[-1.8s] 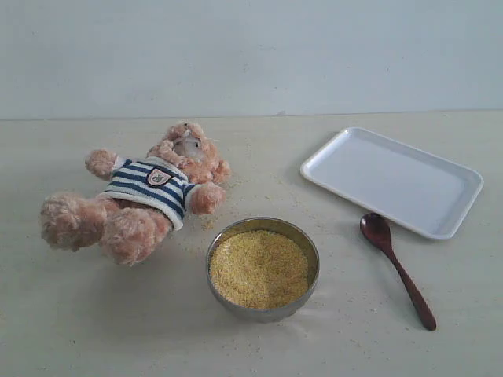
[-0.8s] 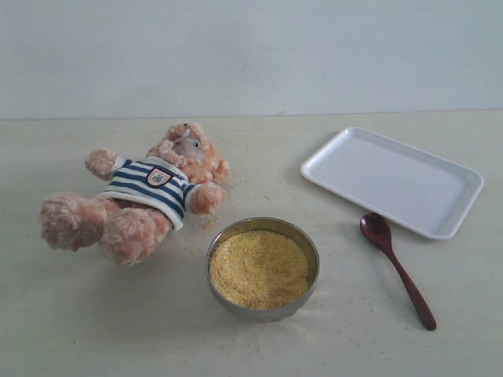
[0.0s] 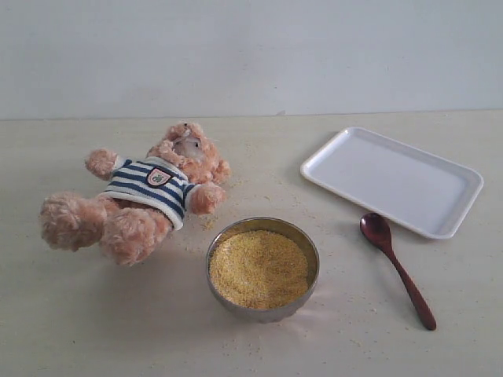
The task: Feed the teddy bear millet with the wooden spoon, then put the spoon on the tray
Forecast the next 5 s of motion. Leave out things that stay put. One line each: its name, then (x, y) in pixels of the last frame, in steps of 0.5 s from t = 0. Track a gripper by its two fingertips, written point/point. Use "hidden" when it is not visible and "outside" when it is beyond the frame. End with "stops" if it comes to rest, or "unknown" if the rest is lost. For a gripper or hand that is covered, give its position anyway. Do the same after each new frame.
pink teddy bear in striped shirt: (140, 194) (140, 194) (140, 194) (146, 199) (159, 203) (115, 197) (71, 191) (62, 234) (60, 245) (60, 250) (60, 250)
left gripper: outside (91, 112)/(89, 122) (128, 163)/(112, 179) (149, 167)/(130, 187) (194, 192)/(169, 206) (145, 181)/(126, 201) (96, 171)/(83, 196) (81, 210)/(68, 237) (74, 224)/(62, 250) (71, 231)/(60, 256) (71, 231)/(60, 256)

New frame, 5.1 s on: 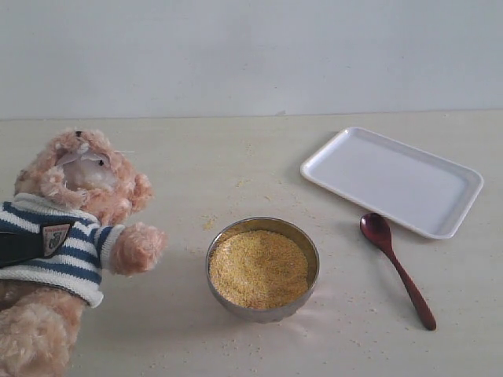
dark wooden spoon: (397, 267) (397, 267) (397, 267) (397, 267) (397, 267) (397, 267) (397, 267) (397, 267) (397, 267) (391, 263) (381, 257)
right gripper: outside outside outside (406, 281)/(413, 236) (401, 287)/(409, 243) (397, 293)/(405, 251) (392, 298)/(401, 259) (396, 298)/(405, 270) (399, 298)/(409, 281) (398, 293)/(407, 281) (392, 283)/(401, 272)

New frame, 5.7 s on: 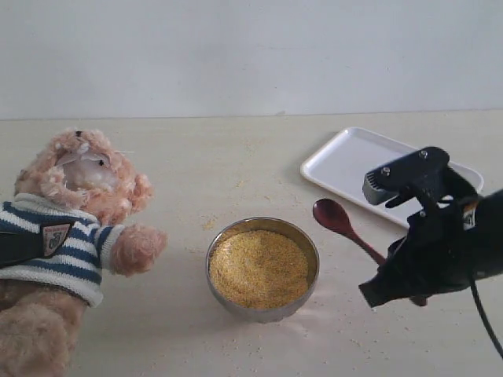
dark wooden spoon: (367, 249) (385, 206) hidden hidden hidden hidden hidden (285, 271) (290, 269) (259, 254) (198, 228)
right gripper: (385, 269)/(392, 259) (417, 221)/(420, 210) (326, 247)/(329, 236) (308, 276)/(311, 265) (306, 280)/(310, 269) (304, 284)/(308, 273) (303, 288)/(307, 277) (298, 285)/(304, 275) (303, 282)/(309, 272) (273, 265)/(278, 255) (211, 238)/(215, 227)

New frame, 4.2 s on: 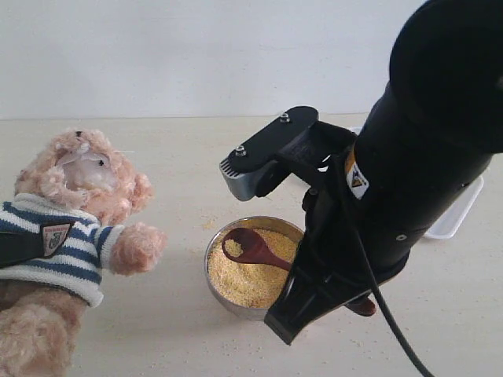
dark wooden spoon: (296, 270) (235, 244) (171, 208) (152, 180) (131, 182) (137, 179) hidden hidden hidden (187, 110) (347, 210)
right gripper: (310, 282)/(315, 272) (248, 254)/(253, 244) (184, 219)/(189, 208) (165, 191)/(170, 180) (143, 193)/(147, 182) (150, 187)/(152, 176) (147, 182)/(149, 171) (141, 206)/(143, 195) (138, 196)/(139, 185) (197, 127)/(201, 116) (363, 222)/(367, 211)

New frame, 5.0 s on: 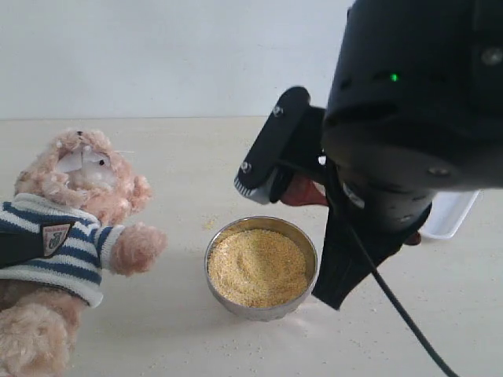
dark wooden spoon: (347, 210) hidden hidden hidden hidden hidden (296, 287) (280, 285) (272, 277) (269, 274) (249, 252)
right gripper: (363, 222)/(367, 211) (342, 249)/(345, 238) (320, 276)/(324, 265) (299, 302)/(302, 291) (301, 301)/(305, 290) (303, 299)/(308, 288) (300, 299)/(305, 288) (288, 299)/(295, 289) (282, 294)/(290, 284) (280, 292)/(288, 283) (264, 270)/(272, 261)

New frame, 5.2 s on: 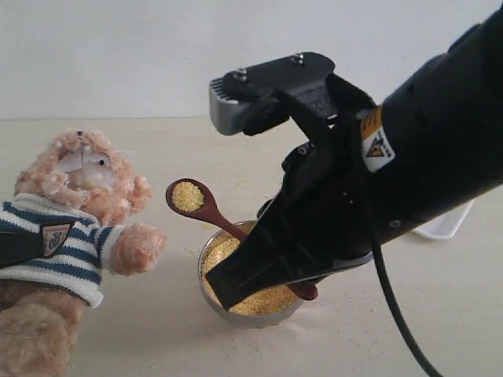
dark wooden spoon: (238, 236) (194, 216) (150, 196) (134, 187) (135, 194) (140, 190) (126, 165) hidden hidden hidden (272, 190)
right gripper: (254, 254)/(262, 244) (209, 232)/(216, 221) (164, 209)/(170, 198) (147, 197)/(152, 186) (145, 203)/(149, 192) (152, 197)/(154, 186) (138, 171)/(139, 160) (135, 164)/(136, 153) (132, 157)/(134, 146) (130, 149)/(131, 138) (286, 203)/(291, 192)

